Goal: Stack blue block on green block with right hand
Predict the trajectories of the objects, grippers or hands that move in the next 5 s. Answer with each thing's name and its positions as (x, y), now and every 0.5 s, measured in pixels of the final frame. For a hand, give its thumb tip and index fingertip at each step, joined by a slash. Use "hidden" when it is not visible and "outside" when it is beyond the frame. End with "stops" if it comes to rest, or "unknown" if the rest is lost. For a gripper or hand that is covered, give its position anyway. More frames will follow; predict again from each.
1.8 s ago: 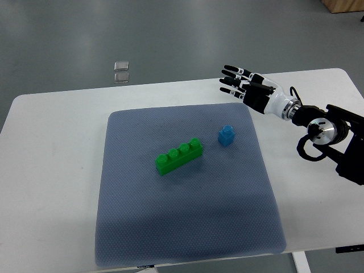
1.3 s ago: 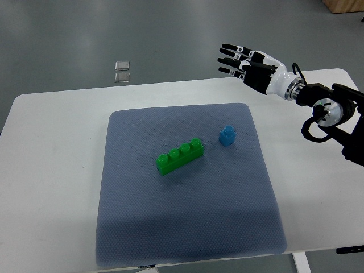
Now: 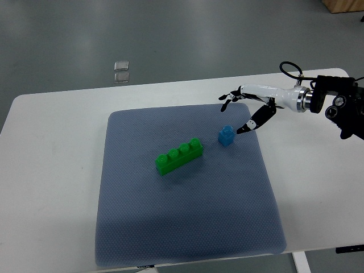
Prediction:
blue block: (226, 136) (226, 136) (226, 136) (226, 136) (226, 135) (225, 135) (225, 135) (225, 135) (223, 130) (209, 126) (186, 133)
right robot hand: (237, 133)/(221, 111) (238, 134)/(222, 115) (237, 138)/(219, 122) (235, 140)/(218, 125) (231, 139)/(216, 129) (229, 137)/(216, 130) (228, 137)/(216, 132) (228, 138)/(216, 133) (226, 133)/(214, 128) (213, 129)/(200, 124) (191, 136)/(176, 132)

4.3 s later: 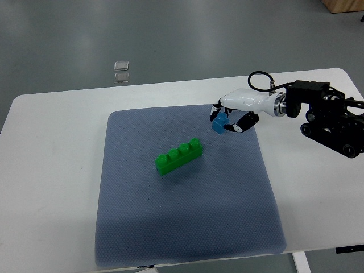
blue block: (220, 123) (191, 130) (186, 141) (188, 144) (188, 147) (188, 148) (191, 148) stops
long green block: (180, 157) (180, 157) (180, 157) (184, 158) stops
right robot hand: (224, 126)/(212, 121) (197, 132)/(182, 128) (191, 144)/(176, 140) (193, 148)/(178, 144) (193, 150)/(178, 147) (192, 151)/(178, 148) (195, 153)/(180, 150) (195, 153)/(180, 150) (197, 155)/(181, 150) stops

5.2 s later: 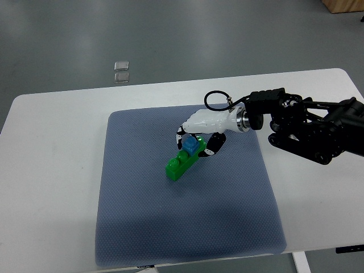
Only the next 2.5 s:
right robot hand: (198, 155)/(180, 149) (197, 154)/(177, 148) (197, 156)/(176, 148) (191, 140)/(170, 122) (205, 100)/(195, 78) (239, 80)/(225, 65)

